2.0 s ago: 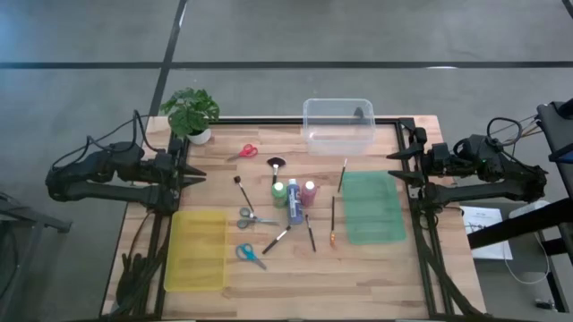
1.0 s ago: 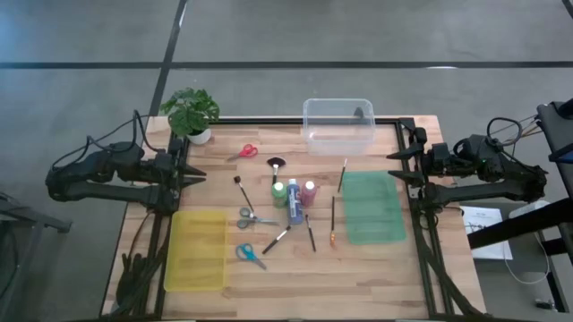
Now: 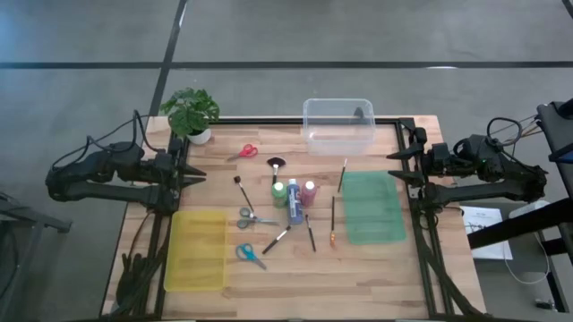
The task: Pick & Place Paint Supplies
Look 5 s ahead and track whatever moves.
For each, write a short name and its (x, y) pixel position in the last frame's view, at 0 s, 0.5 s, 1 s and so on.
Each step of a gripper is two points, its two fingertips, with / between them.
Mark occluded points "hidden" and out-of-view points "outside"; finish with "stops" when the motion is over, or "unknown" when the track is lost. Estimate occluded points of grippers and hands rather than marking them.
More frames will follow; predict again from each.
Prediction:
robot's left gripper: (207, 175)/(207, 180) (207, 175)/(207, 180) (207, 175)/(207, 180) (207, 175)/(207, 180) (207, 175)/(207, 180) (206, 174)/(206, 179) (209, 164)/(209, 170) (211, 129)/(210, 132) (225, 132)/(224, 136) (220, 112)/(223, 128) (227, 131)/(231, 147)
robot's right gripper: (387, 172)/(385, 158) (387, 172)/(385, 159) (387, 172)/(385, 159) (387, 172)/(385, 159) (387, 171)/(385, 157) (434, 149)/(420, 137) (462, 128)/(449, 111) (405, 135)/(394, 122) (372, 149)/(366, 137) (350, 162)/(345, 149) (320, 187)/(318, 173)

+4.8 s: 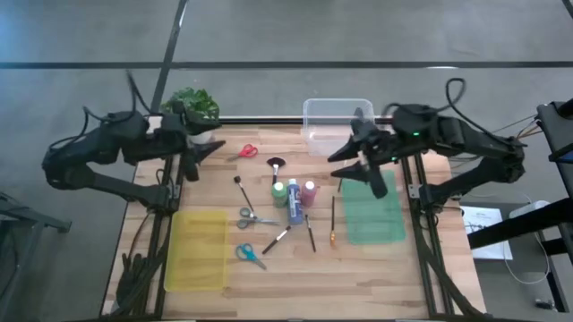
pink paint bottle: (308, 194) (308, 194) (308, 194) (308, 194) (308, 194) (308, 194) (309, 191) (309, 189) (317, 158) (334, 119) (343, 110)
robot's left gripper: (223, 126)/(227, 143) (230, 137)/(235, 153) (237, 148)/(240, 164) (237, 148)/(241, 164) (237, 148)/(241, 164) (237, 148)/(241, 164) (237, 148)/(241, 164) (237, 149)/(241, 165) (238, 151)/(241, 167) (242, 155)/(245, 170) (248, 155)/(251, 171)
robot's right gripper: (330, 176)/(327, 163) (318, 198)/(315, 186) (312, 200)/(308, 188) (309, 196)/(306, 184) (312, 192)/(309, 181) (310, 192)/(308, 181) (311, 193)/(308, 182) (309, 190)/(307, 184) (317, 165)/(318, 158) (350, 97)/(354, 92) (353, 101)/(357, 97)

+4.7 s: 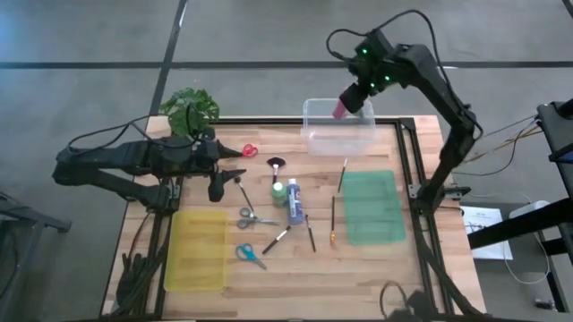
pink paint bottle: (342, 106) (343, 113) (344, 120) (345, 126) stops
robot's right gripper: (350, 95)/(355, 91) (349, 103)/(353, 99) (346, 115)/(350, 112) (346, 114)/(350, 111) (345, 119)/(353, 111) (340, 118)/(348, 109) (321, 181)/(321, 163) (284, 200)/(284, 182) (276, 194)/(276, 178) (275, 195)/(275, 179) (275, 194)/(274, 186)

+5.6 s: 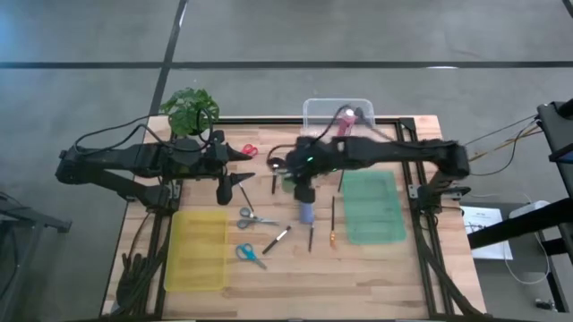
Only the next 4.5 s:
green paint bottle: (289, 180) (323, 123) (324, 117) (326, 113) (324, 118) (325, 124) stops
blue paint bottle: (306, 201) (307, 200) (290, 201) (296, 201) (302, 201) (297, 201) stops
robot's right gripper: (287, 176)/(287, 169) (325, 113)/(329, 108) (323, 103)/(327, 99) (320, 102)/(324, 98) (320, 106)/(324, 103) (323, 110)/(327, 107) (325, 111)/(329, 108) (324, 115)/(328, 111) (318, 103)/(327, 93) (321, 168)/(315, 151)

